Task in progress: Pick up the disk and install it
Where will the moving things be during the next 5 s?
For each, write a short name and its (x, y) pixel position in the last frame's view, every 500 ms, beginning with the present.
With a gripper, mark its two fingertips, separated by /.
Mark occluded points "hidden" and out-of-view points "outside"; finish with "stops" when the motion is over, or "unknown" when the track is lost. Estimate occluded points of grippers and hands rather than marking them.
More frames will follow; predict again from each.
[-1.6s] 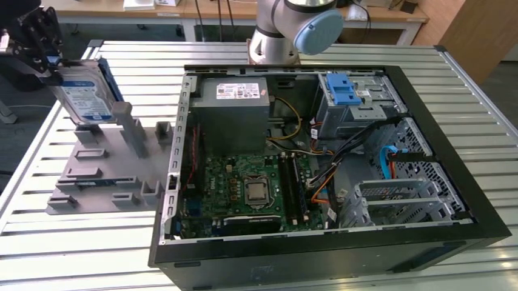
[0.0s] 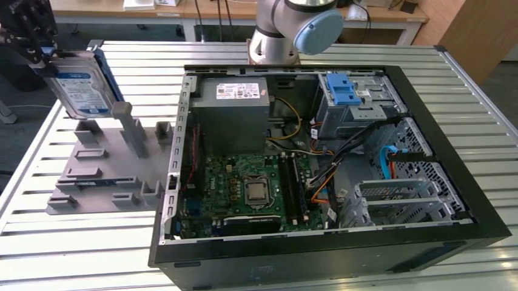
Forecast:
hard disk in blue caddy: (83, 84) (81, 81) (80, 79) (79, 75) (77, 73) (77, 72) (76, 70) (75, 68) (73, 65) (72, 62) (70, 59)
gripper: (58, 67)/(52, 77) (56, 64)/(50, 74) (54, 61)/(48, 71) (53, 58)/(46, 68) (51, 56)/(45, 66) (51, 55)/(44, 65) (50, 53)/(43, 63) (48, 51)/(42, 61) (47, 48)/(40, 58) (45, 45)/(37, 55) (42, 40)/(35, 50)

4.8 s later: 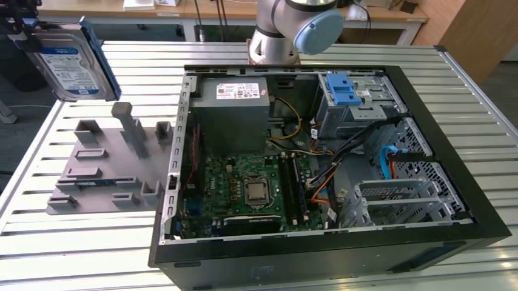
hard disk in blue caddy: (71, 61) (69, 57) (67, 54) (65, 50) (63, 47) (61, 43) (59, 38) (57, 34) (54, 30) (51, 25) (49, 22)
gripper: (43, 42)/(36, 52) (40, 38)/(33, 48) (38, 34)/(30, 44) (35, 30)/(27, 40) (33, 26)/(25, 35) (29, 20)/(21, 30) (26, 15)/(18, 25) (23, 10)/(14, 19) (19, 4)/(10, 14) outside/(6, 8) outside/(2, 1)

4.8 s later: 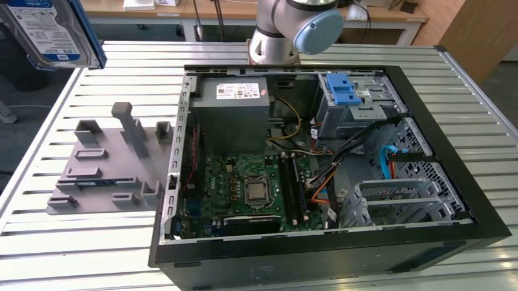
hard disk in blue caddy: (49, 22) (49, 21) (48, 20) (47, 20) (48, 20) (51, 22) (53, 23) (54, 26) (56, 28) (58, 30) (63, 30)
gripper: outside/(4, 4) outside outside outside outside outside/(4, 4) outside/(5, 6) outside/(5, 9) (15, 2)/(4, 13) (19, 3)/(9, 14) (26, 3)/(17, 14)

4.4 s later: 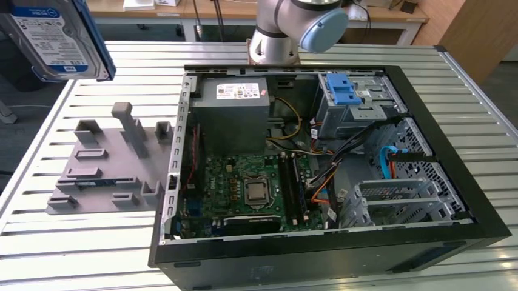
hard disk in blue caddy: (57, 30) (62, 30) (67, 30) (72, 30) (76, 31) (80, 32) (85, 34) (90, 36) (95, 38) (101, 40) (106, 42)
gripper: (18, 3)/(8, 14) (25, 3)/(16, 14) (30, 4)/(21, 14) (35, 4)/(26, 15) (40, 4)/(31, 15) (44, 5)/(35, 15) (49, 6)/(40, 17) (55, 9)/(46, 20) (60, 11)/(52, 22) (66, 13)/(58, 24) (72, 15)/(64, 26)

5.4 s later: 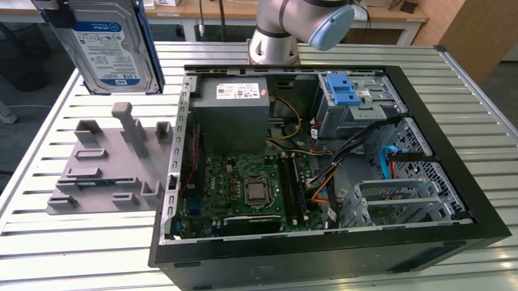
hard disk in blue caddy: (111, 44) (117, 45) (124, 47) (131, 48) (138, 49) (144, 50) (151, 51) (157, 52) (162, 52) (169, 52) (170, 52)
gripper: (76, 16)/(69, 28) (83, 18)/(76, 30) (91, 20)/(84, 32) (99, 21)/(92, 33) (107, 22)/(100, 35) (115, 24)/(109, 36) (121, 24)/(116, 36) (127, 25)/(122, 37) (134, 25)/(129, 37) (140, 25)/(136, 37) (141, 25)/(136, 37)

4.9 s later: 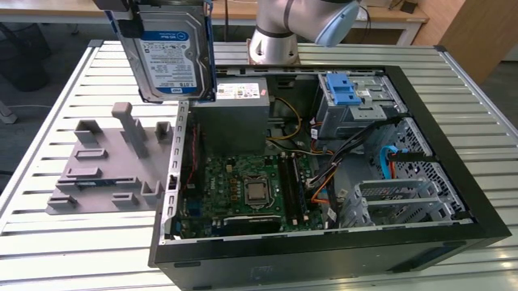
hard disk in blue caddy: (170, 52) (170, 52) (170, 52) (175, 53) (182, 54) (190, 56) (198, 57) (204, 57) (211, 57) (218, 57) (221, 57)
gripper: (141, 25)/(136, 37) (141, 25)/(136, 37) (141, 25)/(137, 37) (140, 27)/(135, 40) (145, 30)/(141, 43) (159, 30)/(155, 43) (171, 31)/(168, 43) (178, 31)/(175, 44) (185, 31)/(183, 44) (192, 31)/(190, 44) (193, 31)/(192, 44)

